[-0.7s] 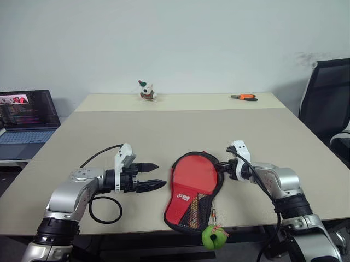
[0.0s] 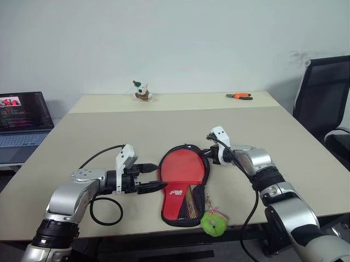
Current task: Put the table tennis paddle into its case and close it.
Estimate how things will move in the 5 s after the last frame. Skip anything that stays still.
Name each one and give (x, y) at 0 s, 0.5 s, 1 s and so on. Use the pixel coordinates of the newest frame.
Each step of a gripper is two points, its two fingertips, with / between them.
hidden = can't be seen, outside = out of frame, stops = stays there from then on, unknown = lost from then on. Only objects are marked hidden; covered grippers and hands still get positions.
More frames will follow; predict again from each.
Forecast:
red and black paddle case: (184, 185) (185, 185) (185, 185) (185, 185) (185, 185) (185, 185) (186, 185) (190, 185) stops
green plush zipper charm: (214, 223) (216, 223) (218, 222) (218, 221) (218, 219) (221, 216) (227, 208) (224, 223) (219, 243) (206, 249) (205, 246)
left gripper: (159, 167)/(167, 184) (170, 161)/(179, 177) (181, 156)/(190, 172) (186, 163)/(192, 181) (189, 164)/(194, 182) (189, 164)/(194, 183) (190, 165)/(194, 183) (194, 165)/(198, 184) (199, 164)/(203, 183) (201, 164)/(207, 183) (199, 163)/(204, 182)
right gripper: (201, 152)/(202, 154) (196, 144)/(189, 148) (198, 148)/(188, 156) (220, 198)/(228, 217) (222, 208)/(227, 226) (222, 207)/(221, 217) (228, 202)/(228, 208) (225, 215)/(225, 222) (220, 233)/(221, 241) (208, 230)/(209, 240) (211, 192)/(211, 211)

